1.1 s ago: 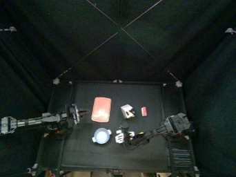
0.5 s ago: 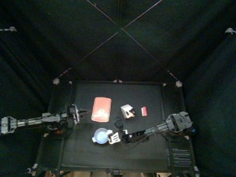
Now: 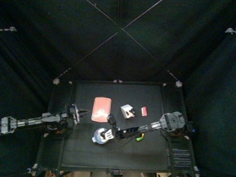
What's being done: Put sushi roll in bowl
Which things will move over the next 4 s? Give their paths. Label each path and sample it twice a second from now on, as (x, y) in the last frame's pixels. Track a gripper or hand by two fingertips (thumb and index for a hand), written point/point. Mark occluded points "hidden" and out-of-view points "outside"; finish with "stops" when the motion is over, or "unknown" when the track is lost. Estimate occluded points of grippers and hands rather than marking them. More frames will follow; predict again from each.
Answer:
right five-fingered robot hand: (104, 131)/(102, 135) (103, 131)/(101, 135) (103, 131)/(101, 135) (103, 130)/(100, 135) (103, 130)/(100, 134) (104, 129)/(101, 133) (112, 124)/(104, 128) (113, 125)/(103, 131) (114, 126)/(103, 133)
robot's right gripper: (100, 134)/(105, 132) (100, 134)/(105, 132) (100, 134)/(105, 131) (100, 134)/(105, 131) (99, 134)/(104, 131) (100, 132)/(105, 129) (102, 126)/(108, 123) (104, 123)/(111, 119) (103, 130)/(110, 125)

